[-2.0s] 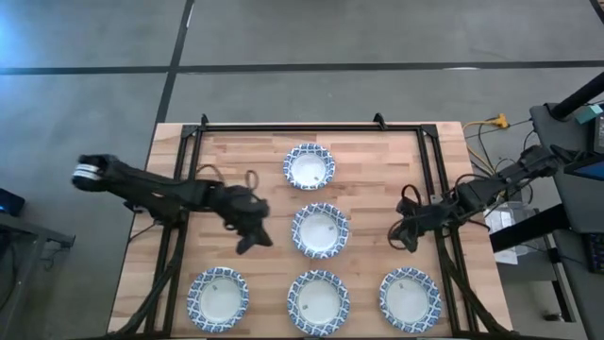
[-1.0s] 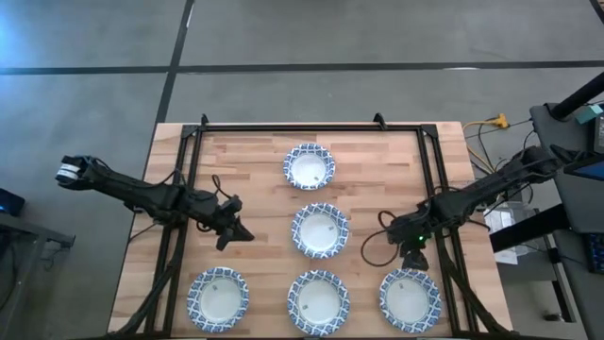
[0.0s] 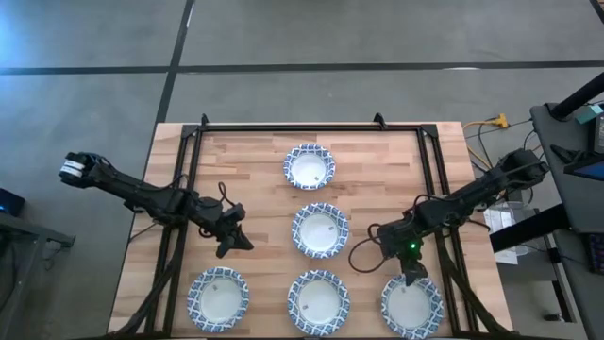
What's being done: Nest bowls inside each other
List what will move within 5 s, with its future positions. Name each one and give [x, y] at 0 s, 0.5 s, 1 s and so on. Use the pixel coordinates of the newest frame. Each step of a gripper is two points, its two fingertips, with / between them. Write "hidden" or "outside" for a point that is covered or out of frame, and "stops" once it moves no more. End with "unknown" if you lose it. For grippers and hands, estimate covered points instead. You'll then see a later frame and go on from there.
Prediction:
blue patterned paper bowl: [412, 306] [413, 309] [416, 312] [391, 297] [335, 252] [320, 226] [321, 231] stops
robot's left gripper: [253, 249]/[253, 249] [253, 250]/[253, 250] [255, 251]/[255, 251] [255, 251]/[255, 251] [256, 251]/[256, 251] [257, 251]/[257, 251] [257, 251]/[257, 251] [257, 251]/[257, 251] [257, 251]/[257, 251] [255, 255]/[255, 255] [225, 264]/[225, 264]
robot's right gripper: [407, 286]/[404, 277] [410, 287]/[408, 283] [410, 286]/[410, 285] [403, 282]/[403, 282] [342, 216]/[342, 216] [335, 212]/[335, 212] [340, 217]/[342, 216] [335, 215]/[339, 212] [344, 216]/[348, 209] [350, 237]/[350, 230] [351, 247]/[351, 240]

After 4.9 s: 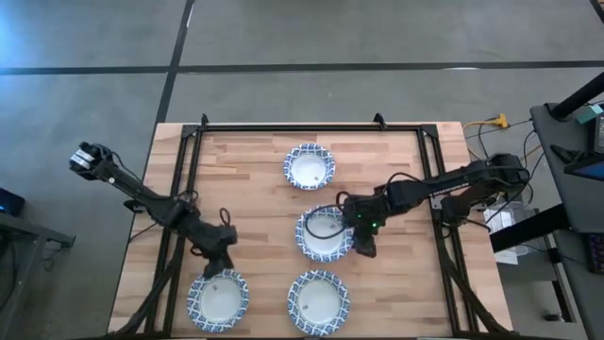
blue patterned paper bowl: [218, 299] [218, 299] [218, 300] [218, 302] [226, 308] [262, 291] [301, 261] [339, 231] [332, 231] [326, 231] [324, 231]
robot's left gripper: [232, 269]/[232, 269] [212, 269]/[212, 273] [217, 269]/[216, 277] [219, 278]/[218, 282] [219, 285]/[219, 285] [268, 245]/[268, 245] [315, 213]/[315, 213] [316, 220]/[316, 220] [302, 222]/[302, 222] [300, 221]/[304, 220] [300, 215]/[307, 214]
robot's right gripper: [352, 247]/[352, 241] [347, 244]/[347, 237] [346, 243]/[347, 236] [346, 243]/[347, 236] [346, 243]/[347, 236] [359, 243]/[360, 236] [371, 213]/[372, 206] [381, 204]/[380, 197] stops

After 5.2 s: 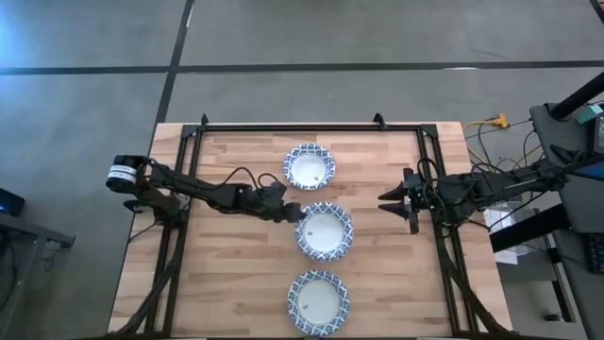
blue patterned paper bowl: [318, 302] [318, 302] [318, 302] [318, 302] [317, 303] [315, 303] [314, 303] [312, 301] [323, 233] [328, 229] [325, 237]
robot's left gripper: [298, 215]/[306, 215] [289, 209]/[295, 211] [273, 238]/[275, 244] [249, 246]/[249, 253] [238, 245]/[238, 252] [234, 243]/[233, 250] [235, 243]/[234, 250] [244, 246]/[243, 253] [250, 248]/[249, 255] stops
robot's right gripper: [379, 205]/[378, 198] [377, 206]/[377, 199] [368, 228]/[369, 224] [352, 257]/[354, 253] [345, 275]/[349, 275] [335, 288]/[340, 288] [334, 293]/[335, 293] [334, 289]/[334, 289] [346, 224]/[346, 224] [353, 220]/[353, 220] [347, 230]/[347, 230]

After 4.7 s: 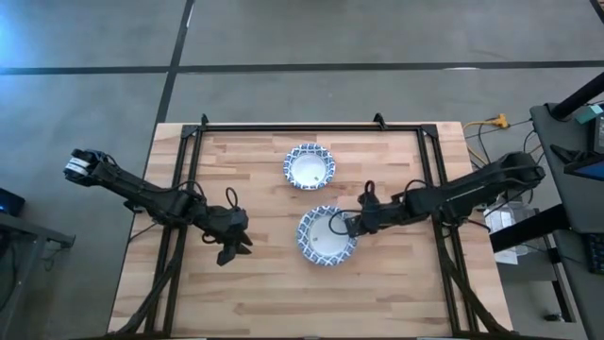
blue patterned paper bowl: [309, 166] [309, 166] [309, 166] [309, 166] [309, 166] [309, 166] [309, 166] [309, 166] [309, 163] [319, 161] [322, 169]
robot's left gripper: [252, 246]/[252, 253] [252, 246]/[252, 253] [253, 246]/[253, 253] [253, 246]/[252, 253] [253, 246]/[252, 253] [253, 246]/[252, 253] [256, 240]/[257, 246] [262, 231]/[265, 236] stops
robot's right gripper: [349, 228]/[349, 228] [345, 231]/[347, 231] [341, 229]/[348, 227] [340, 226]/[347, 222] [347, 225]/[353, 218] [329, 206]/[336, 198] [330, 188]/[328, 177] [335, 183]/[331, 174] [327, 184]/[324, 175] [327, 178]/[327, 178] [335, 173]/[335, 172]

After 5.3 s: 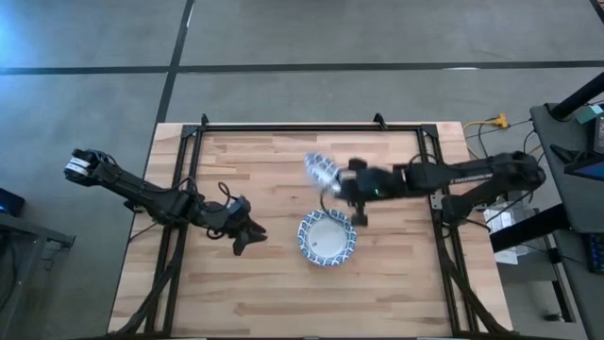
blue patterned paper bowl: [325, 174] [312, 235] [311, 239] [319, 238] [327, 236] stops
robot's left gripper: [266, 232]/[267, 237] [263, 239]/[263, 246] [253, 248]/[253, 254] [253, 248]/[251, 255] [253, 248]/[251, 255] [253, 248]/[251, 255] [253, 247]/[252, 254] [254, 245]/[252, 253] [258, 244]/[257, 252] [288, 220]/[288, 226] [305, 227]/[304, 233]
robot's right gripper: [334, 196]/[334, 196] [329, 249]/[329, 249] [326, 256]/[326, 256] [331, 259]/[331, 259] [340, 257]/[340, 257] [338, 258]/[337, 254] [329, 259]/[328, 252] [332, 262]/[332, 262] [333, 262]/[333, 262] [340, 257]/[340, 257] [344, 251]/[344, 251]

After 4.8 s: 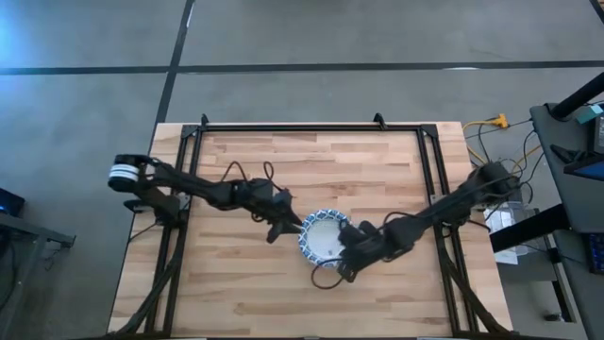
blue patterned paper bowl: [327, 238] [329, 240] [330, 242] [330, 242] [329, 246] [328, 249] [327, 252] [322, 257] [318, 243] [321, 232] [321, 233]
blue patterned paper bowl: [327, 238] [329, 240] [330, 242] [330, 242] [329, 246] [328, 249] [327, 252] [322, 257] [318, 243] [321, 232] [321, 233]
blue patterned paper bowl: [327, 238] [329, 240] [330, 242] [330, 242] [329, 246] [328, 249] [327, 252] [322, 257] [318, 243] [321, 232] [321, 233]
blue patterned paper bowl: [327, 238] [329, 240] [330, 242] [330, 242] [329, 246] [328, 249] [327, 252] [322, 257] [318, 243] [321, 232] [321, 233]
blue patterned paper bowl: [327, 238] [329, 240] [330, 242] [330, 242] [329, 246] [328, 249] [327, 252] [322, 257] [318, 243] [321, 232] [321, 233]
robot's left gripper: [303, 225]/[302, 231] [304, 233]/[303, 239] [313, 228]/[311, 234] [321, 258]/[319, 262] [316, 266]/[316, 266] [316, 255]/[316, 256] [309, 257]/[309, 257] [306, 255]/[306, 256] [303, 240]/[303, 240] [306, 221]/[306, 221] [304, 199]/[304, 199]
robot's right gripper: [340, 254]/[340, 254] [344, 251]/[344, 251] [345, 232]/[345, 232] [341, 220]/[341, 220] [341, 221]/[341, 221] [342, 253]/[342, 253] [334, 279]/[334, 279] [330, 286]/[330, 286] [325, 269]/[325, 269] [325, 257]/[325, 257] [312, 223]/[312, 223]

